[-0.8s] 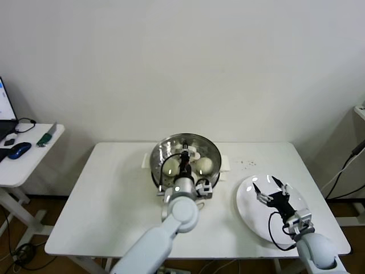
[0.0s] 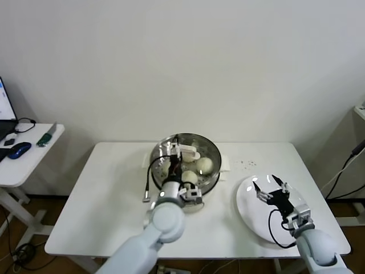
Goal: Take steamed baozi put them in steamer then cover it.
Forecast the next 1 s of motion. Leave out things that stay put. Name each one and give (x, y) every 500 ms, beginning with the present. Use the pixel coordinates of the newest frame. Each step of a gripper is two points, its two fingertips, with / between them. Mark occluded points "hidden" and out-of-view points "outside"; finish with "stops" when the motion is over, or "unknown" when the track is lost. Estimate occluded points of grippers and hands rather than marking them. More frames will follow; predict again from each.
robot's left gripper: (177, 133)/(182, 150) (152, 137)/(165, 154) (108, 161)/(133, 170)

